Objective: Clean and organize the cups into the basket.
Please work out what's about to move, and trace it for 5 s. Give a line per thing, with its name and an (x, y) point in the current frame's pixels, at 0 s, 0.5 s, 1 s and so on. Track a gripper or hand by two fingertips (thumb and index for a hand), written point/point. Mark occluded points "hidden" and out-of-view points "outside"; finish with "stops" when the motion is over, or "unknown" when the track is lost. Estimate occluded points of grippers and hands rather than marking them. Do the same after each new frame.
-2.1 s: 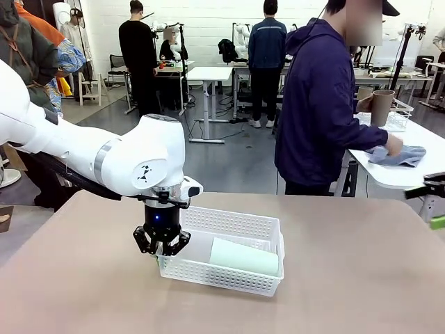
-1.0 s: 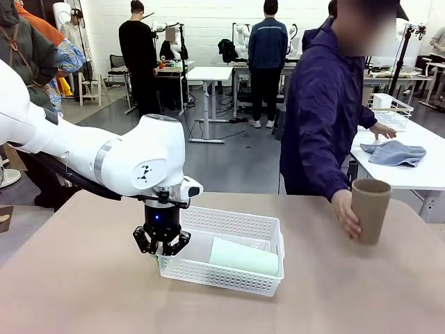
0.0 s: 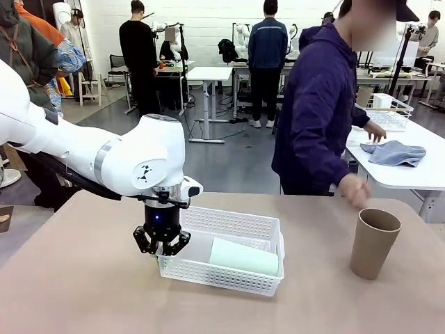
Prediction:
brown cup: (374, 244) (374, 244) (374, 244) (374, 244) (374, 244) (373, 242) (378, 232) (389, 198) (389, 167) (336, 163) (294, 169)
brown cup: (364, 97) (364, 97) (364, 97) hidden hidden (383, 79) (378, 95) (377, 103) (378, 106) hidden hidden
blue cloth: (395, 154) (393, 150) (388, 142) (390, 124) (398, 100) (406, 88) (395, 101) (391, 107) (391, 110) hidden hidden
right gripper: outside (425, 262)/(407, 237) (413, 264)/(397, 239) (395, 265)/(382, 241) (379, 265)/(370, 243) (370, 265)/(364, 244) (373, 255)/(366, 235) (383, 224)/(374, 206) (383, 196)/(374, 180) (340, 197)/(331, 180) (305, 203)/(298, 185)
hand on the left: (370, 138)/(380, 141) (363, 136)/(370, 136) outside outside outside outside (374, 90)/(382, 97) (373, 95)/(382, 100) (372, 99)/(381, 104) outside outside
hand on the right: (369, 193)/(364, 207) (397, 153)/(399, 161) (387, 136)/(392, 143) (385, 114)/(391, 121) (394, 93)/(401, 100) (401, 84)/(409, 89) (394, 93)/(401, 99) (388, 100)/(396, 106) (384, 104)/(393, 110) outside outside

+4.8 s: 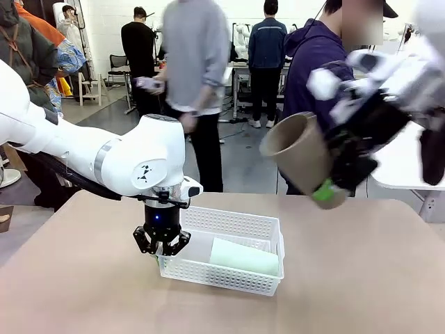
brown cup: (304, 160) (279, 181) (254, 202) (246, 221) (243, 233) (241, 235) stops
brown cup: hidden hidden hidden hidden hidden hidden hidden (391, 106) (387, 105) (387, 116) (377, 177)
blue cloth: hidden hidden (374, 129) hidden hidden hidden (391, 119) (385, 126) (402, 150) (395, 151) (395, 151)
right gripper: (314, 198)/(306, 180) (290, 212)/(286, 194) (266, 225)/(266, 209) (258, 243)/(259, 226) (254, 254)/(257, 236) (261, 234)/(258, 215) (309, 225)/(298, 201) (422, 230)/(397, 199) (430, 239)/(410, 214) stops
hand on the left: outside outside outside outside outside outside outside (381, 102)/(393, 93) (378, 102)/(387, 90) (379, 109)/(388, 103) (379, 123)/(391, 119)
hand on the right: outside outside outside outside outside outside outside (388, 115)/(395, 119) (400, 145)/(402, 153) (391, 124)/(394, 129) (375, 178)/(373, 190)

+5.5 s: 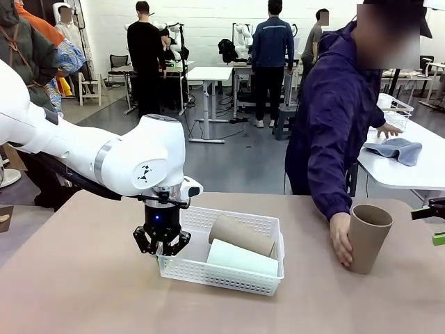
brown cup: (367, 239) (367, 239) (367, 239) (366, 241) (364, 243) (362, 246) (360, 246) (366, 241) (408, 184) (417, 165) (391, 156)
blue cloth: (395, 151) (395, 151) (396, 151) (395, 149) (393, 146) (391, 143) (426, 89) (394, 143) (414, 119) (384, 146) (384, 151)
right gripper: (432, 240)/(412, 215) (432, 241)/(411, 216) (407, 259)/(387, 237) (393, 265)/(374, 244) (383, 268)/(366, 245) (373, 271)/(358, 247) (362, 275)/(337, 250) (363, 262)/(344, 242) (399, 207)/(387, 190) (407, 190)/(396, 175) (385, 186)/(375, 171)
hand on the left: (378, 136)/(394, 136) (377, 137)/(386, 139) (376, 141)/(384, 141) (373, 132)/(380, 132) (371, 119)/(375, 121) (368, 106)/(369, 110) (402, 63)/(404, 70) (387, 109)/(390, 114) (397, 82)/(398, 87) (363, 119)/(368, 117) outside
hand on the right: (359, 232)/(353, 251) (369, 198)/(363, 213) (375, 154)/(373, 162) (382, 141)/(381, 148) (389, 136)/(388, 144) (396, 131)/(396, 140) (441, 74)/(444, 82) (428, 128)/(427, 136) (436, 101)/(436, 110) (400, 138)/(402, 147) outside

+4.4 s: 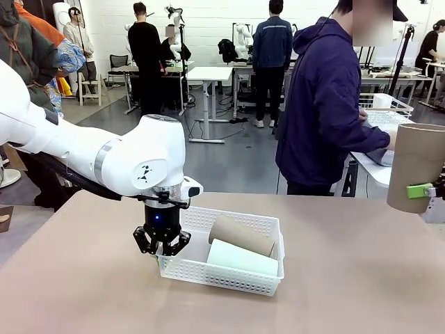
brown cup: (417, 168) (417, 154) (286, 160) (253, 196) (251, 204) (248, 219) (247, 225) (247, 231) stops
blue cloth: (385, 145) (382, 150) (391, 152) (391, 152) (396, 148) (396, 157) (399, 158) stops
right gripper: (407, 192)/(396, 177) (407, 183)/(396, 168) (298, 198)/(293, 180) (266, 222)/(266, 205) (261, 228)/(262, 211) (257, 241)/(259, 223) (258, 247)/(260, 229) (259, 252)/(261, 232) (288, 218)/(281, 195) (357, 198)/(340, 170) (429, 217)/(407, 187)
hand on the left: (363, 119)/(368, 117) outside outside (382, 141)/(391, 143) outside (374, 148)/(382, 153) (383, 145)/(391, 148) (384, 142)/(391, 143) outside outside (376, 142)/(384, 141)
hand on the right: (400, 138)/(402, 147) outside outside outside (426, 129)/(425, 136) (435, 157)/(439, 161) (428, 159)/(435, 164) (422, 163)/(431, 170) (418, 167)/(428, 176) stops

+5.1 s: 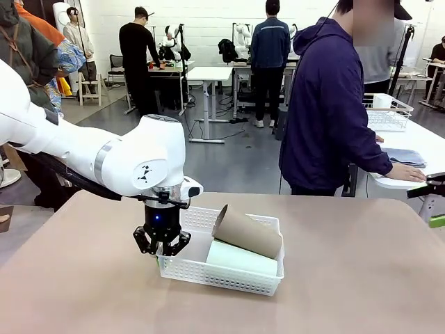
brown cup: (247, 232) (247, 232) (247, 232) (247, 232) (247, 232) (247, 232) (247, 232) (247, 232) (247, 232) (191, 220) (135, 207)
mint green cup: (241, 262) (241, 262) (241, 262) (241, 262) (241, 262) (241, 262) (241, 262) (241, 262) (241, 262) (185, 249) (128, 236)
white plastic basket: (221, 250) (221, 250) (221, 250) (221, 250) (221, 250) (221, 250) (221, 250) (221, 250) (221, 250) (166, 239) (111, 228)
left gripper: (159, 265)/(165, 266) (159, 265)/(165, 266) (159, 265)/(165, 266) (159, 265)/(165, 266) (159, 265)/(165, 266) (159, 265)/(165, 266) (159, 265)/(165, 266) (159, 265)/(165, 266) (159, 265)/(165, 266) (105, 258)/(111, 258) (50, 251)/(56, 251)

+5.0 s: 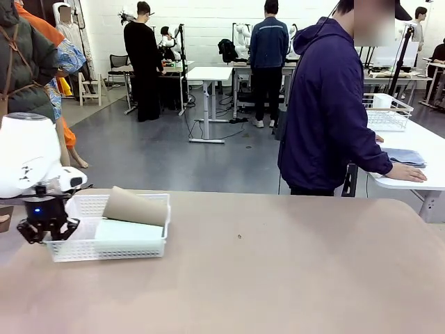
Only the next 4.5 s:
brown cup: (135, 207) (131, 207) (127, 206) stops
mint green cup: (128, 236) (123, 235) (117, 233) stops
left gripper: (50, 251)/(56, 251) (47, 248)/(56, 248) (44, 244)/(55, 244) (33, 239)/(59, 240) (21, 235)/(55, 236) (10, 235)/(38, 233) (0, 235)/(21, 230) outside outside outside

